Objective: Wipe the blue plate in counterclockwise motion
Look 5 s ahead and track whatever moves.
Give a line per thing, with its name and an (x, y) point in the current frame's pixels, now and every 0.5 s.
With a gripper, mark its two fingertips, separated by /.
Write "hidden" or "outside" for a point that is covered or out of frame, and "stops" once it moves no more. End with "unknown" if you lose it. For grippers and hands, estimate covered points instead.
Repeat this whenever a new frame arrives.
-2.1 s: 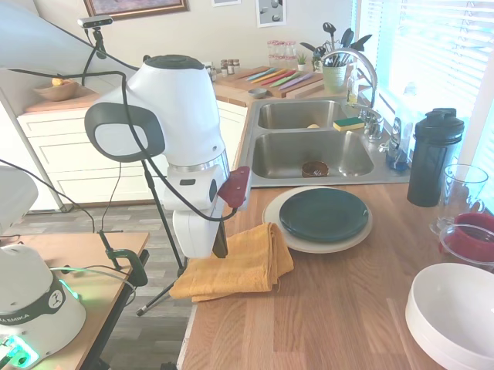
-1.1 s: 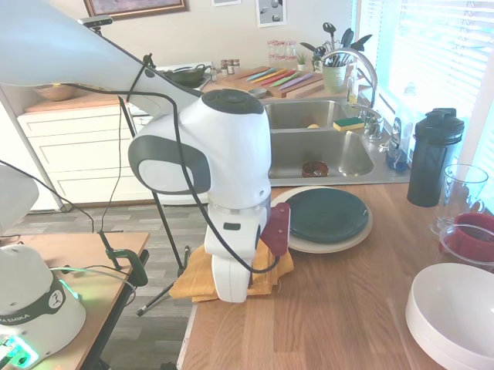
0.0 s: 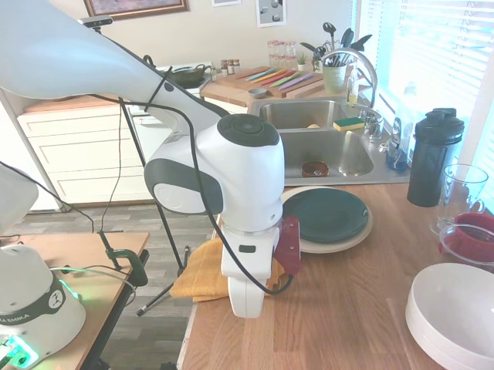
orange towel: (235, 264) (235, 264) (233, 262) (231, 261) (230, 259) (230, 258) (230, 258) (233, 260) (235, 261) (240, 249) (245, 229)
gripper: (254, 292)/(254, 292) (255, 292)/(255, 292) (254, 294)/(254, 294) (253, 301)/(255, 288) (253, 308)/(256, 277) (237, 315)/(245, 272) (229, 285)/(232, 247) (242, 285)/(242, 260) (247, 273)/(247, 263) (248, 276)/(248, 275) (248, 240)/(248, 239)

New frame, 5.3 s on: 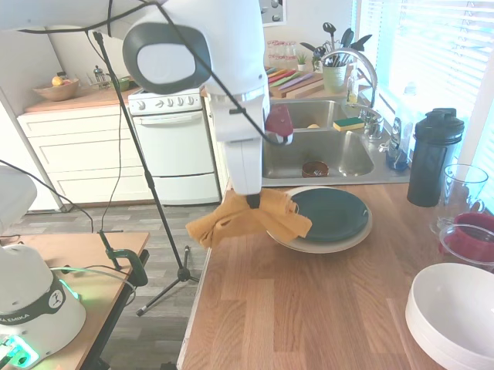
orange towel: (249, 217) (273, 196) (298, 175) (323, 162) (337, 186) (336, 203) (331, 210) (324, 205) (318, 195) (309, 199) (305, 207)
blue plate: (323, 214) (323, 214) (323, 214) (323, 214) (323, 214) (323, 214) (323, 214) (321, 214) (318, 214) (315, 216) (314, 218)
gripper: (254, 206)/(254, 206) (278, 156)/(278, 156) (301, 124)/(301, 124) (331, 144)/(331, 144) (349, 170)/(349, 170) (348, 195)/(347, 194) (346, 220)/(346, 220) (339, 213)/(339, 213) (333, 199)/(333, 199) (316, 204)/(316, 203) (307, 220)/(307, 220)

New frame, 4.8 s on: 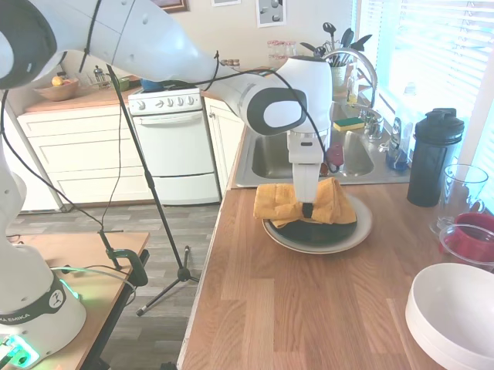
orange towel: (304, 203) (307, 212) (311, 214) (320, 205) (313, 199) (307, 210) (310, 223) (319, 218) (324, 221) (314, 252) (305, 291)
blue plate: (313, 217) (315, 220) (318, 222) (323, 220) (319, 222) (317, 222) (317, 223) (317, 224) (317, 224) (317, 224) hidden
gripper: (309, 213)/(309, 213) (309, 228)/(309, 228) (322, 228)/(322, 228) (330, 212)/(330, 211) (322, 200)/(322, 199) (310, 220)/(310, 220) (315, 237)/(315, 237) (331, 224)/(331, 224) (334, 224)/(334, 224) (318, 239)/(318, 239) (310, 309)/(311, 308)

